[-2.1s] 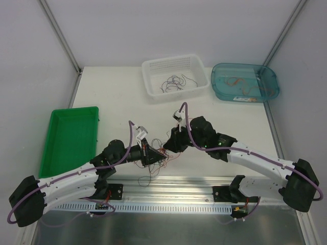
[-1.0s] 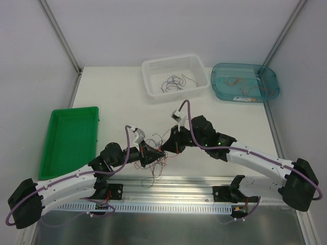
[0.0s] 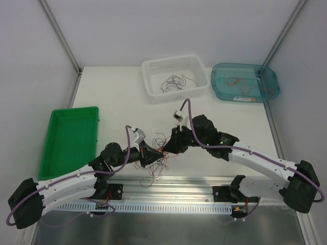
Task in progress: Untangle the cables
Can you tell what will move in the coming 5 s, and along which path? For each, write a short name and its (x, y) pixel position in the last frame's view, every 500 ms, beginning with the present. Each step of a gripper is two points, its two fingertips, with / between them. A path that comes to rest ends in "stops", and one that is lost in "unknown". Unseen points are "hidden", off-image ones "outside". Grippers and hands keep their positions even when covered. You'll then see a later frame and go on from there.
thin black cable: (154, 160) (154, 160) (155, 159) (157, 156) (163, 152) (163, 154) (163, 152) (162, 150) (159, 148) (158, 151) (158, 152)
thin orange-red cable: (161, 155) (161, 156) (165, 152) (170, 146) (178, 142) (169, 152) (169, 150) (168, 148) (168, 146) (166, 150) (166, 151)
thin dark purple cable: (158, 153) (158, 154) (160, 151) (164, 147) (172, 142) (169, 149) (168, 145) (165, 144) (162, 143) (162, 146) (162, 148)
robot's left gripper: (163, 154)/(163, 154) (164, 155)/(164, 155) (164, 155)/(164, 155) (162, 147)/(163, 148) (157, 142)/(165, 151) (165, 137)/(172, 146) (173, 145)/(174, 147) (165, 139)/(165, 140) (163, 142)/(164, 142) (166, 144)/(167, 144) (167, 146)/(167, 146)
robot's right gripper: (163, 149)/(165, 148) (162, 149)/(164, 148) (160, 150)/(160, 150) (172, 141)/(172, 141) (175, 138)/(175, 138) (175, 143)/(175, 143) (172, 141)/(172, 141) (180, 138)/(180, 138) (177, 142)/(179, 141) (166, 143)/(170, 139) (167, 143)/(169, 140)

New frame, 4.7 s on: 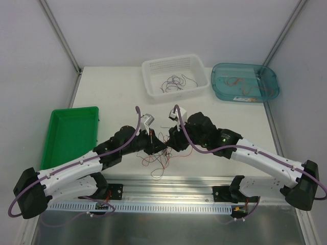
robot's left gripper: (167, 145)/(167, 146) (167, 147)/(167, 147) (165, 148)/(166, 148) (163, 148)/(163, 148) (162, 151)/(163, 151) (164, 147)/(164, 147) (164, 147)/(164, 147) (165, 148)/(165, 149) (163, 148)/(165, 150) (159, 145)/(163, 147) (165, 144)/(167, 146)
robot's right gripper: (167, 144)/(171, 139) (167, 143)/(169, 141) (166, 143)/(166, 143) (183, 131)/(183, 131) (176, 138)/(177, 138) (166, 146)/(168, 144) (167, 143)/(169, 141) (165, 146)/(167, 144) (164, 145)/(164, 145) (167, 144)/(167, 144) (170, 144)/(170, 144)

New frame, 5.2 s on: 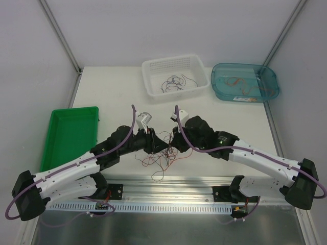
thin black cable: (160, 154) (160, 154) (160, 150) (169, 140) (173, 129) (179, 123) (164, 120) (144, 126) (149, 138) (150, 141) (152, 140)
thin orange-red cable: (167, 152) (167, 153) (171, 150) (189, 137) (209, 125) (225, 121) (227, 128) (224, 134) (210, 142) stops
thin dark purple cable: (165, 149) (165, 149) (168, 143) (190, 133) (207, 118) (227, 115) (229, 121) (219, 133) (205, 145) stops
robot's left gripper: (166, 143)/(169, 145) (169, 148)/(171, 149) (166, 143)/(166, 143) (151, 137)/(151, 137) (123, 134)/(124, 134) (114, 135)/(114, 135) (95, 128)/(95, 128) (59, 117)/(60, 116) (106, 119)/(106, 119) (114, 128)/(115, 128) (114, 128)/(115, 128)
robot's right gripper: (171, 143)/(171, 143) (171, 143)/(171, 143) (177, 138)/(177, 138) (206, 127)/(206, 127) (229, 108)/(229, 108) (257, 103)/(257, 103) (263, 107)/(263, 107) (250, 125)/(250, 125) (210, 132)/(220, 134) (169, 132)/(181, 130) (164, 145)/(171, 143)

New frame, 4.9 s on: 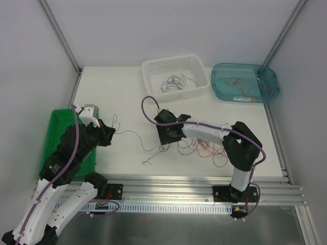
thin black cable: (150, 141) (157, 135) (166, 125) (175, 114) (176, 124) (169, 144) (161, 145) (159, 149) stops
thin orange-red cable: (209, 145) (212, 142) (222, 132) (229, 123) (225, 128) (213, 138) (188, 140) (188, 148) (189, 149) (190, 149) (193, 149)
thin dark purple cable: (204, 147) (206, 145) (227, 131) (240, 119) (231, 124) (211, 136) (186, 136) (184, 146) (182, 147) (183, 148) (186, 149)
robot's left gripper: (114, 128)/(115, 128) (104, 127)/(104, 127) (82, 124)/(82, 124) (70, 126)/(70, 126) (86, 122)/(87, 121) (122, 140)/(134, 142) (143, 124)/(151, 131) (163, 124)/(168, 134) (146, 121)/(156, 130) (154, 128)/(165, 133) (161, 126)/(170, 132)
robot's right gripper: (164, 143)/(171, 141) (182, 137)/(182, 137) (248, 107)/(248, 107) (269, 94)/(269, 94) (234, 115)/(234, 115) (207, 130)/(207, 130) (198, 123)/(198, 123) (193, 130)/(193, 130) (193, 143)/(202, 140) (189, 146)/(199, 144) (182, 144)/(189, 143)

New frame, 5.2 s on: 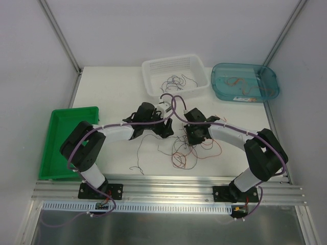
thin black cable: (161, 147) (161, 146) (162, 146) (161, 144) (146, 126) (141, 126) (145, 137) (152, 143) (146, 137) (135, 128) (131, 130)
thin orange-red cable: (195, 149) (196, 149) (196, 149) (197, 148) (209, 135) (205, 138) (192, 146) (192, 146) (193, 145) (199, 140) (207, 137)
thin dark purple cable: (187, 149) (188, 149) (188, 149) (189, 148) (211, 131) (211, 133) (202, 142) (200, 142) (201, 139) (209, 135) (221, 135)
robot's left gripper: (166, 126)/(174, 133) (177, 131)/(183, 135) (180, 136)/(186, 139) (177, 137)/(177, 137) (133, 112)/(133, 112) (117, 115)/(118, 115) (139, 122)/(139, 122) (145, 124)/(145, 124) (136, 121)/(136, 121) (116, 119)/(117, 119) (108, 121)/(108, 121)
robot's right gripper: (190, 145)/(190, 145) (192, 146)/(192, 146) (191, 146)/(191, 146) (196, 143)/(196, 143) (226, 133)/(226, 133) (236, 123)/(236, 123) (191, 129)/(203, 125) (156, 139)/(163, 129) (177, 126)/(177, 126) (242, 99)/(242, 99) (270, 77)/(270, 77)

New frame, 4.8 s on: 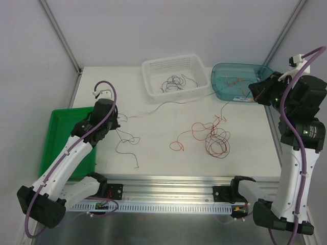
thin black cable: (135, 129) (124, 133) (119, 91) (101, 110) (82, 130) (73, 140) stops
thin orange-red cable: (205, 137) (211, 139) (204, 140) (204, 140) (204, 141) (204, 141) (203, 139) (203, 139) (203, 140) (194, 137) (184, 134)
thin dark purple cable: (219, 134) (224, 137) (207, 134) (205, 135) (204, 135) (202, 135) (201, 133) (201, 133) (202, 133) (189, 131) (176, 128)
robot's left gripper: (113, 120)/(114, 120) (113, 120)/(113, 120) (98, 75)/(98, 75) (57, 74)/(57, 74) (59, 125)/(62, 124) (103, 110)/(120, 110) (154, 129)/(164, 140) (166, 123)/(177, 133) (171, 122)/(171, 122) (160, 101)/(160, 102) (163, 80)/(163, 80)
robot's right gripper: (252, 85)/(252, 85) (246, 76)/(246, 76) (201, 130)/(201, 130) (192, 141)/(192, 141) (189, 144)/(189, 144) (179, 139)/(179, 139) (168, 124)/(168, 124) (164, 124)/(164, 124) (171, 123)/(172, 123) (195, 122)/(209, 121) (188, 112)/(201, 112)

